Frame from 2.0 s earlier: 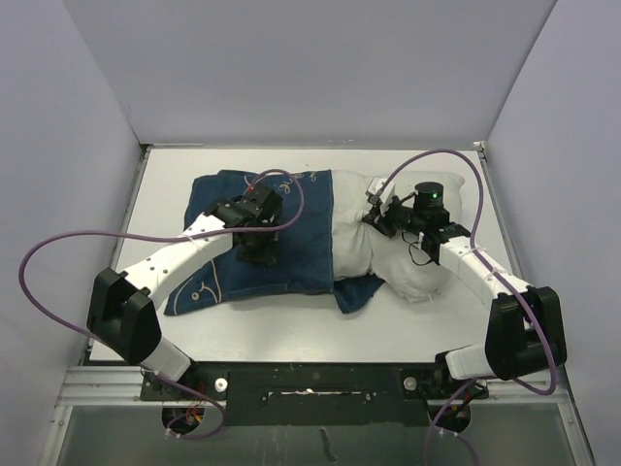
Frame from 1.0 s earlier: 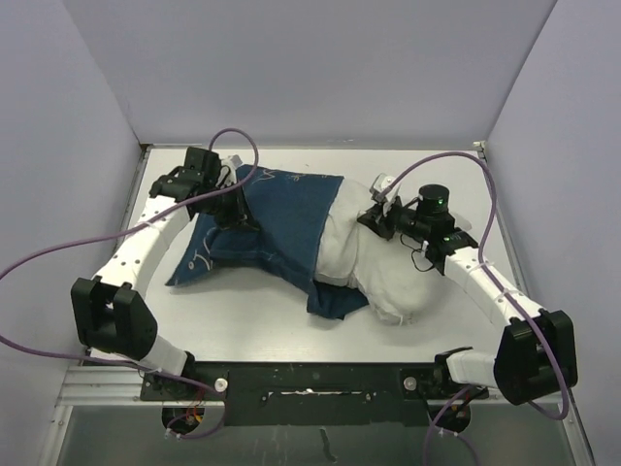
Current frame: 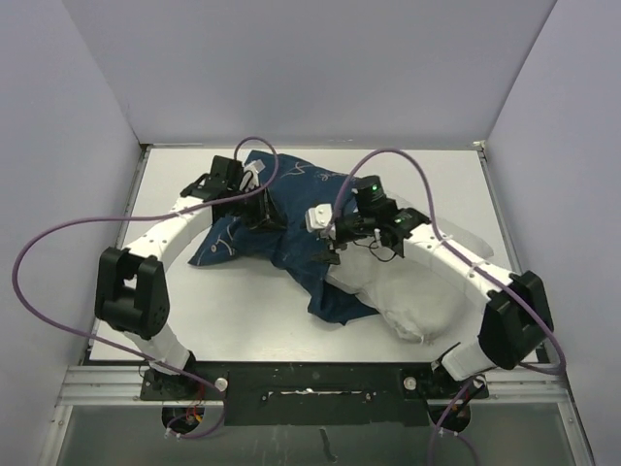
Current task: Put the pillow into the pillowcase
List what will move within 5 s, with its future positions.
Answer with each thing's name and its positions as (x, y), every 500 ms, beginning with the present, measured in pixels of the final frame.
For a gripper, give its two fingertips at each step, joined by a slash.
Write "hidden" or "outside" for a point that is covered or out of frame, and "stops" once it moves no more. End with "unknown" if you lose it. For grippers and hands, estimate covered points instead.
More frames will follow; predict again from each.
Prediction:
white pillow: (382, 259) (392, 251) (396, 250) (398, 250) (398, 242) (398, 232) (398, 222) stops
dark blue pillowcase: (288, 225) (314, 207) (318, 206) (321, 206) (318, 205) (315, 204) (311, 203) (310, 203) (310, 203) (310, 203) (316, 202)
robot's left gripper: (282, 228)/(286, 227) (259, 251)/(269, 243) (264, 236)/(275, 224) (270, 208)/(271, 208) (273, 209)/(274, 208) (292, 255)/(306, 242) (281, 256)/(289, 244) (284, 240)/(284, 239) (275, 259)/(281, 248) (282, 238)/(285, 232) (306, 238)/(306, 237)
robot's right gripper: (306, 257)/(301, 226) (326, 224)/(326, 222) (330, 222)/(330, 219) (332, 222)/(332, 220) (328, 214)/(328, 211) (334, 218)/(334, 216) stops

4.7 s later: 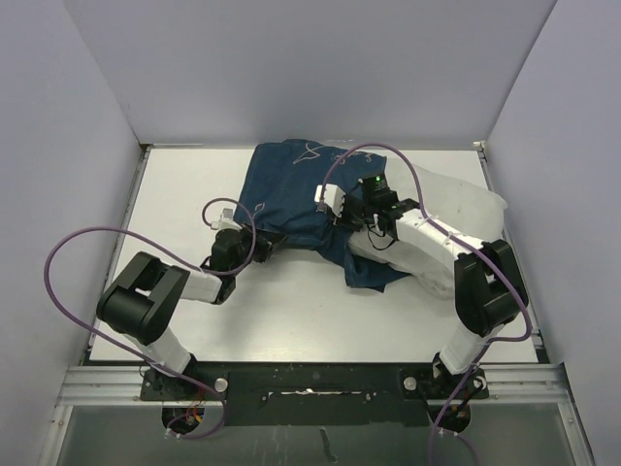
white pillow: (398, 219) (406, 223) (410, 221) (396, 201) (372, 188) (344, 197) (332, 206) (332, 207) (334, 205) (330, 203) (328, 210)
dark blue pillowcase: (310, 203) (320, 201) (325, 199) (312, 191) (289, 188) (260, 196) (243, 204) (240, 205) (244, 219) (241, 244) (241, 251)
robot's left gripper: (286, 235)/(286, 235) (313, 231)/(314, 230) (308, 231)/(309, 230) (319, 224)/(319, 223) (318, 217)/(323, 210) (268, 217)/(289, 204) (265, 248)/(287, 243) (271, 238)/(276, 238) (322, 209)/(323, 209) (321, 246)/(329, 242) (258, 201)/(273, 195)
robot's right gripper: (333, 219)/(334, 217) (332, 219)/(332, 217) (375, 208)/(379, 175) (372, 227)/(373, 225) (334, 187)/(336, 185) (309, 212)/(310, 210) (287, 217)/(288, 215) (287, 217)/(288, 215) (286, 192)/(288, 191) (306, 234)/(311, 225) (339, 202)/(341, 168)

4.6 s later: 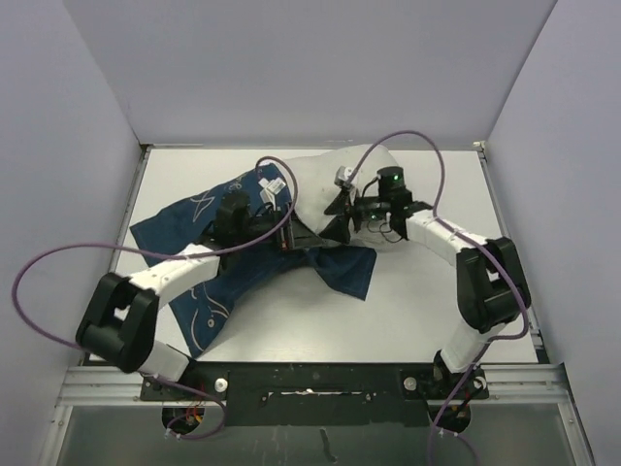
white pillow: (328, 203) (329, 212) (329, 221) (330, 230) (342, 207) (357, 182) (354, 207) (345, 246) (338, 278) (342, 267) (346, 256)
dark blue pillowcase: (239, 250) (242, 251) (244, 252) (247, 252) (257, 218) (269, 182) (272, 193) (273, 219) (273, 240) (269, 236) (264, 233)
robot's left gripper: (311, 244)/(324, 242) (251, 176)/(269, 167) (257, 174)/(283, 170) (286, 182)/(287, 182) (331, 172)/(333, 172) (331, 229)/(333, 230) (320, 216)/(330, 219) (287, 166)/(313, 165) (312, 181)/(331, 187) (310, 191)/(331, 201) (332, 216)/(338, 222)
robot's right gripper: (320, 233)/(325, 212) (328, 190)/(332, 157) (319, 199)/(320, 195) (324, 202)/(324, 200) (348, 198)/(349, 195) (366, 197)/(368, 160) (375, 184)/(386, 155) (361, 206)/(362, 204) (364, 239)/(362, 221) (366, 254)/(373, 241) (367, 241)/(367, 240)

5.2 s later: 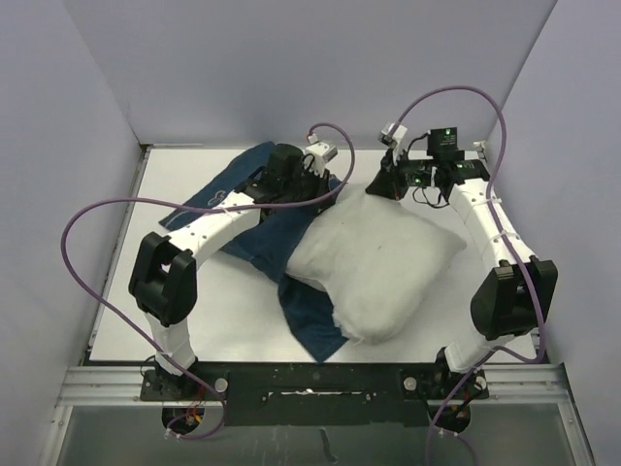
white pillow: (347, 250) (357, 236) (367, 222) (367, 222) (367, 222) (368, 222) (374, 187) (364, 163) (338, 217) (326, 223) (315, 218)
dark blue pillowcase: (262, 231) (270, 225) (278, 219) (280, 221) (281, 223) (277, 218) (284, 214) (275, 219) (244, 229) (235, 231) (226, 238)
robot's left gripper: (335, 202)/(336, 202) (328, 185)/(330, 185) (329, 200)/(348, 207) (306, 203)/(342, 212) (327, 118)/(349, 133) (349, 173)/(353, 176) (355, 153)/(356, 154) (331, 118)/(331, 118) (314, 159)/(314, 159) (302, 156)/(303, 156) (273, 146)/(273, 146)
robot's right gripper: (368, 189)/(369, 188) (370, 200)/(371, 198) (369, 232)/(369, 230) (368, 232)/(368, 230) (367, 237)/(368, 235) (368, 241)/(368, 239) (384, 171)/(385, 169) (322, 150)/(323, 147) (320, 199)/(321, 196) (389, 191)/(400, 166) (418, 237)/(435, 242)

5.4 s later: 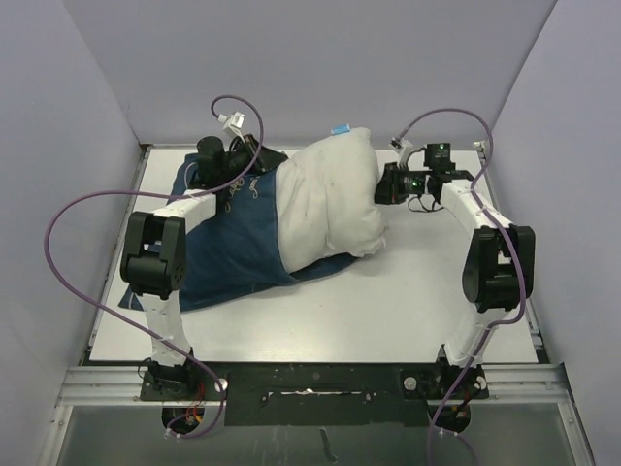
white pillow: (305, 206) (292, 217) (306, 227) (308, 231) (302, 225) (297, 219) (301, 220) (302, 220) (305, 219) (307, 181) (309, 141)
dark blue pillowcase: (225, 240) (224, 237) (221, 250) (217, 268) (217, 271) (220, 275) (220, 275) (221, 274) (223, 273) (254, 250) (287, 225)
robot's left gripper: (287, 157)/(288, 157) (297, 163)/(298, 162) (290, 173)/(291, 173) (264, 187)/(265, 187) (268, 183)/(268, 183) (255, 185)/(256, 184) (258, 185)/(258, 184) (260, 185)/(260, 184) (263, 182)/(264, 182) (277, 172)/(278, 172) (292, 110)/(293, 110)
robot's right gripper: (364, 200)/(366, 199) (346, 214)/(350, 210) (387, 247)/(398, 252) (418, 236)/(429, 245) (361, 208)/(366, 210) (392, 218)/(406, 225) (366, 262)/(376, 284) (329, 281)/(348, 306) (335, 268)/(340, 277) (364, 248)/(365, 250) (373, 143)/(375, 142)

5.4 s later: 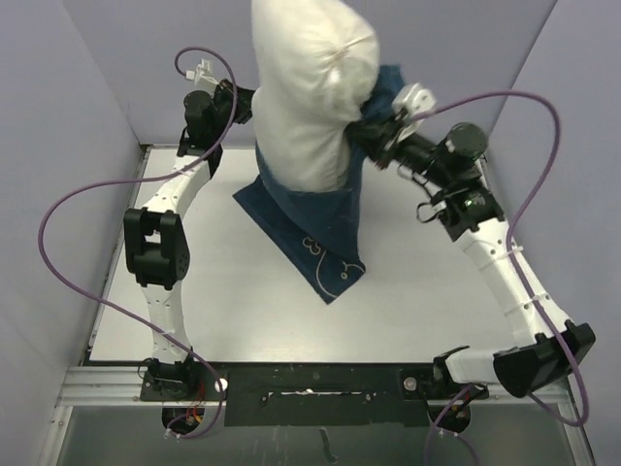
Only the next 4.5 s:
white pillow: (310, 107) (286, 109) (261, 111) (250, 108) (268, 98) (315, 81) (327, 75) (339, 70) (322, 71) (280, 74)
dark blue pillowcase: (315, 204) (312, 191) (309, 178) (300, 177) (276, 182) (272, 189) (283, 187) (294, 184) (272, 184) (256, 167)
robot's left gripper: (266, 92)/(266, 91) (268, 24)/(268, 23) (256, 79)/(257, 78) (253, 73)/(254, 72) (246, 68)/(247, 67) (247, 72)/(247, 71) (247, 68)/(248, 68) (248, 70)/(249, 69) stops
robot's right gripper: (346, 127)/(348, 125) (349, 123)/(351, 122) (336, 131)/(337, 130) (319, 130)/(320, 129) (290, 138)/(291, 136) (285, 129)/(286, 128) (319, 91)/(320, 89) (297, 119)/(298, 117) (260, 134)/(261, 132) (320, 85)/(322, 84)

